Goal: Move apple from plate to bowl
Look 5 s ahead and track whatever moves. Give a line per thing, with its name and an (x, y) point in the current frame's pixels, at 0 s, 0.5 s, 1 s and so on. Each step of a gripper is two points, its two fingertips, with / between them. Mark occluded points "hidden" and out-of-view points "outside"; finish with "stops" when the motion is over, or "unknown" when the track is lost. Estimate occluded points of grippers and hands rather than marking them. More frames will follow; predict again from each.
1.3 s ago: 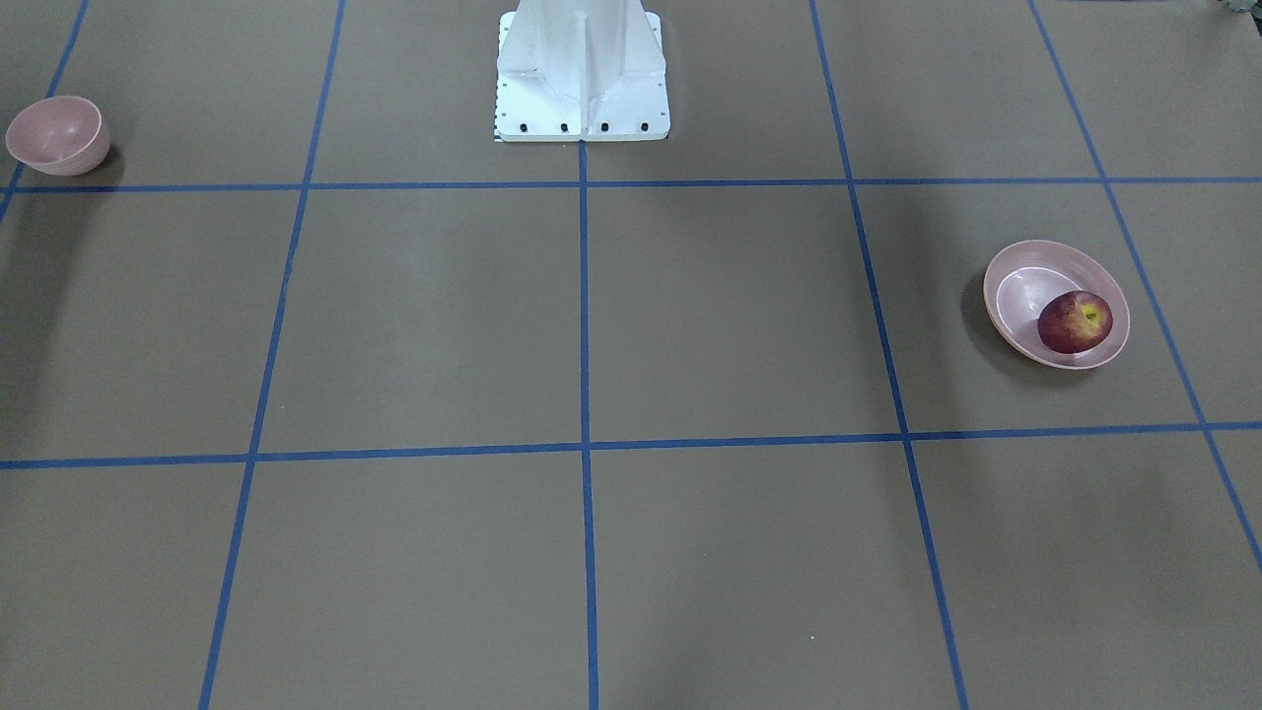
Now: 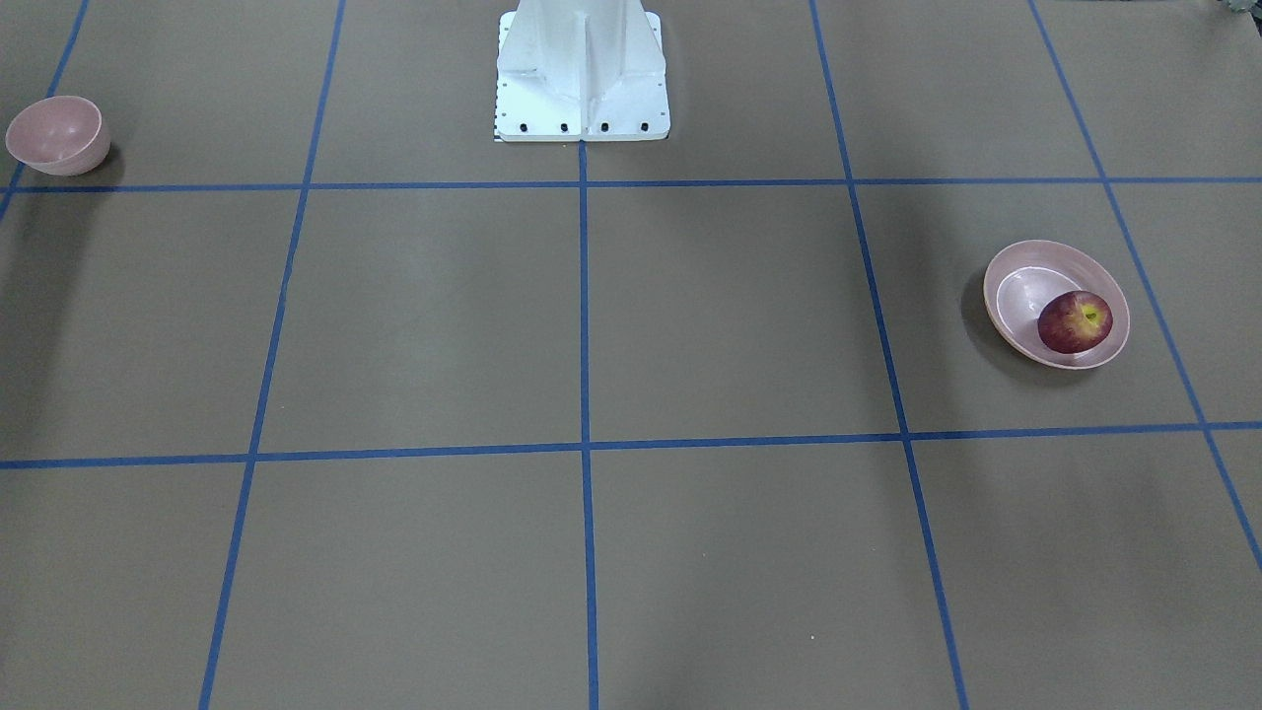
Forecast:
robot's right gripper: outside outside outside outside (39, 143)/outside (56, 156)/(15, 193) (73, 159)/(33, 197) (75, 158)/(37, 196) (74, 158)/(38, 195) (72, 172)/(61, 185) (74, 175)/(73, 177)

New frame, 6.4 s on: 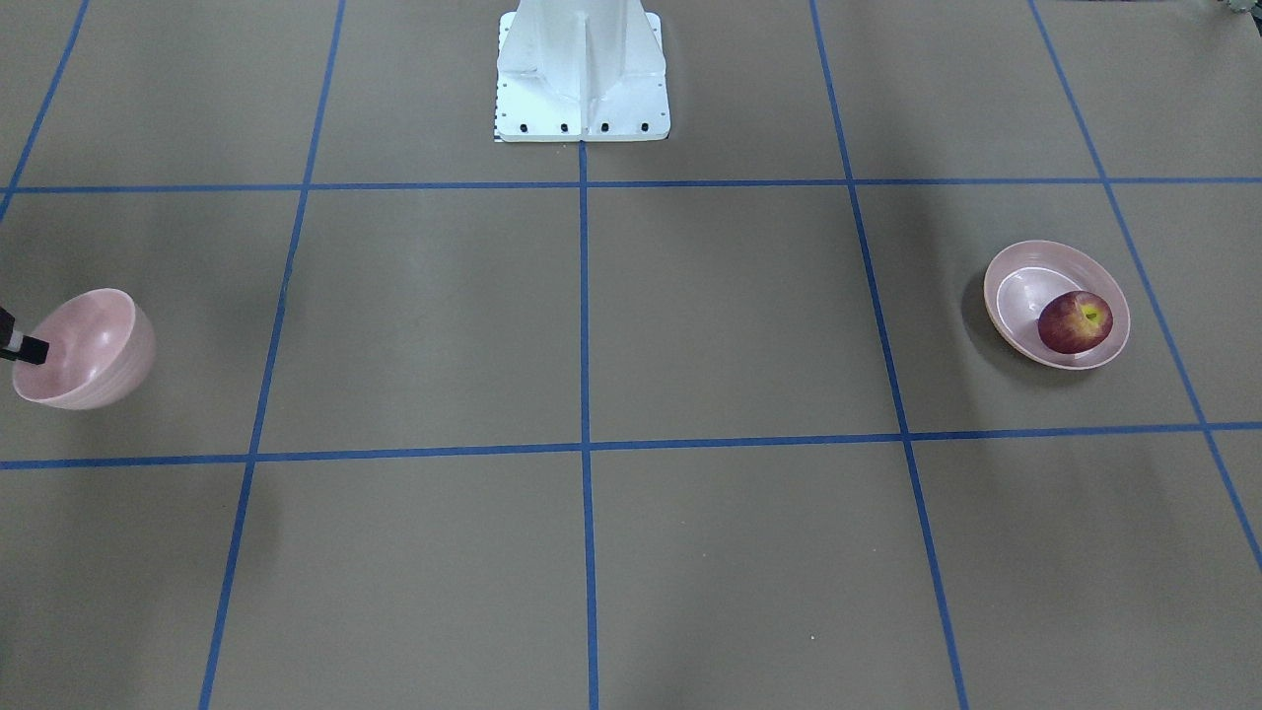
small pink bowl: (85, 349) (337, 387) (471, 403) (528, 405) (580, 405) (581, 396) (581, 387) stops
robot's left gripper: outside outside outside outside outside outside outside outside/(1217, 319) (1181, 316)/(1116, 319) (1130, 313)/(1068, 318) (1111, 315)/(1050, 321)
robot's right gripper: (66, 365)/(64, 366) (292, 401)/(289, 401) (477, 420)/(473, 420) (538, 423)/(534, 424) (545, 408)/(542, 409) (548, 384)/(540, 386) (564, 377)/(499, 390) (461, 422)/(383, 434) (415, 437)/(335, 449) stops

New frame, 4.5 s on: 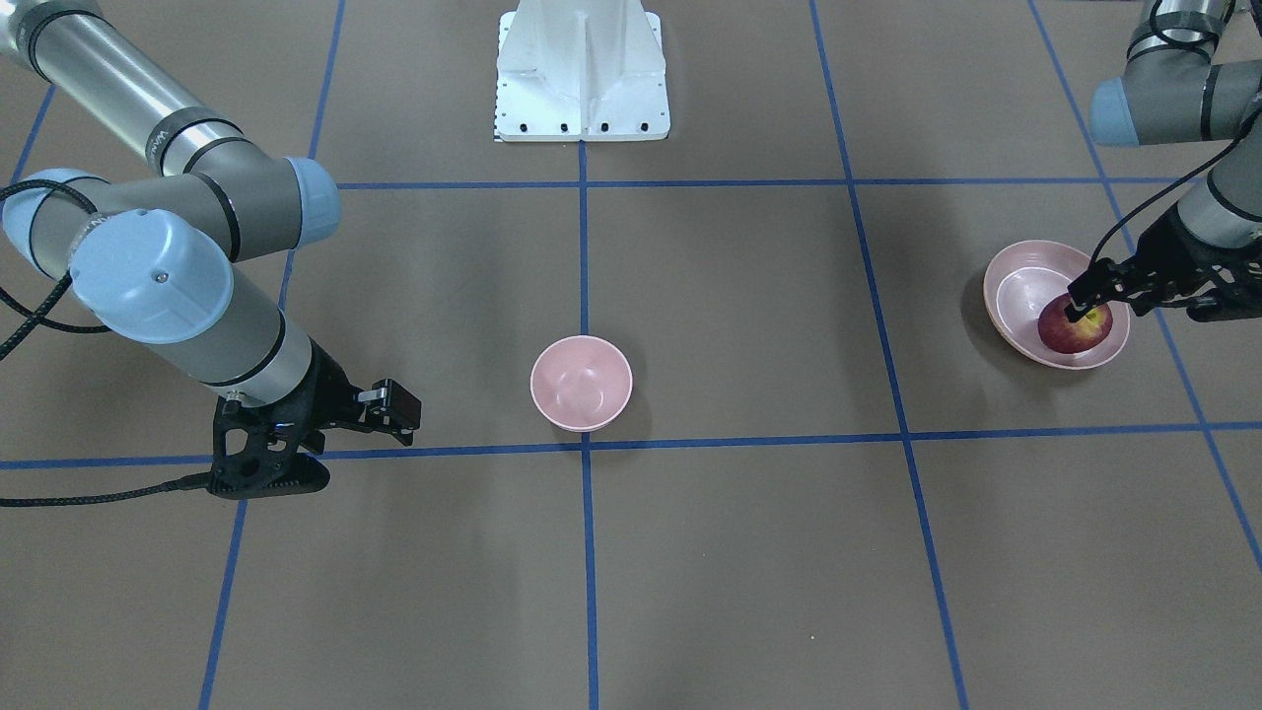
red apple: (1075, 321) (1075, 321) (1075, 321) (1079, 319) (1078, 315) (995, 324) (912, 333) (792, 343) (646, 353) (581, 354) (573, 355)
robot's left gripper: (1131, 313)/(1069, 318) (1113, 315)/(1051, 320) (1100, 315)/(1039, 320) (1086, 318)/(1036, 322) (1100, 307)/(1049, 310) (1086, 303)/(1033, 306) (978, 329)/(927, 338) (774, 318)/(717, 332) (636, 341)/(575, 359) (596, 344)/(535, 361) (593, 348)/(534, 363)
robot's right gripper: (410, 439)/(331, 450) (410, 439)/(330, 450) (407, 440)/(328, 450) (407, 439)/(328, 450) (408, 439)/(330, 449) (405, 439)/(327, 450) (389, 439)/(311, 449) (356, 442)/(277, 450) (335, 439)/(256, 447) stops

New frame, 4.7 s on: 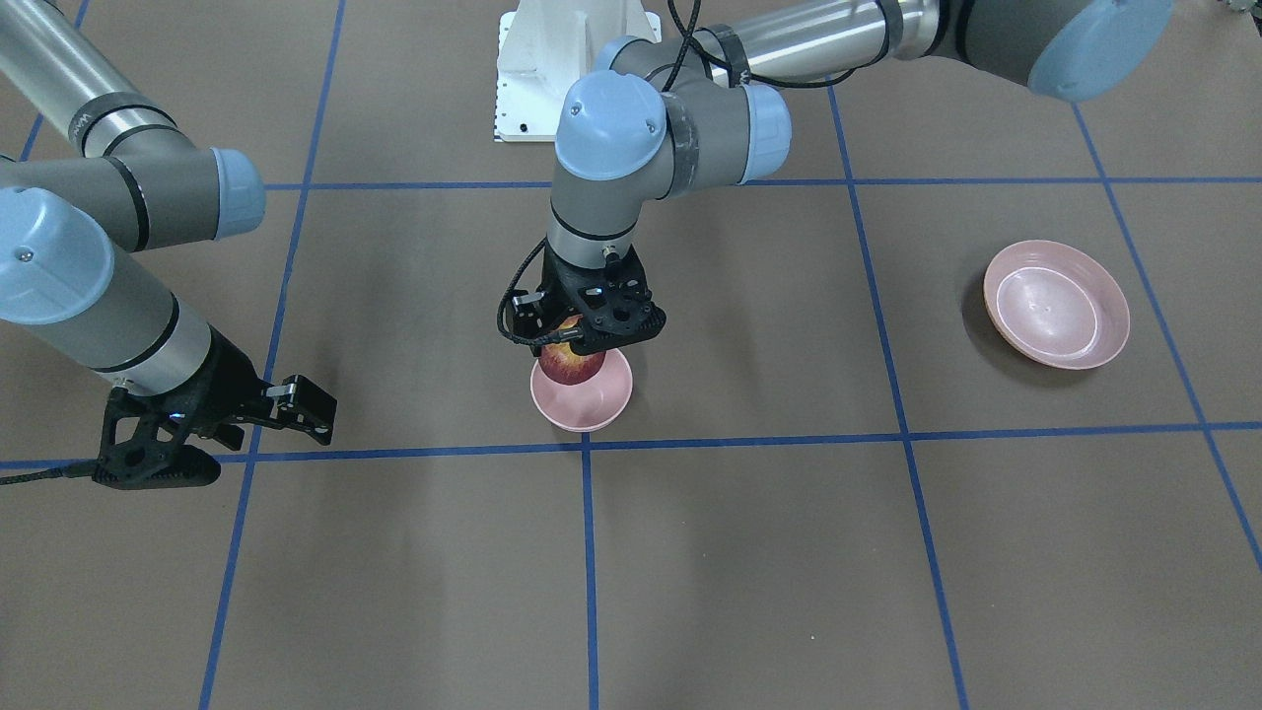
red apple: (572, 351) (574, 358) (577, 366) (580, 374) (579, 380) (570, 384) (576, 385) (588, 385) stops
robot's left gripper: (592, 343)/(532, 358) (597, 357)/(538, 373) (600, 365)/(543, 381) (603, 370)/(547, 387) (601, 370)/(545, 386) (609, 371)/(544, 391) (616, 369)/(545, 387) (758, 330)/(680, 338) (998, 316)/(914, 318) outside/(1192, 295) outside
robot's right gripper: (330, 439)/(251, 447) (329, 440)/(250, 447) (328, 440)/(249, 448) (327, 440)/(248, 447) (327, 440)/(248, 447) (323, 441)/(244, 449) (298, 436)/(217, 444) (264, 435)/(182, 440) (115, 450)/(27, 450) outside outside

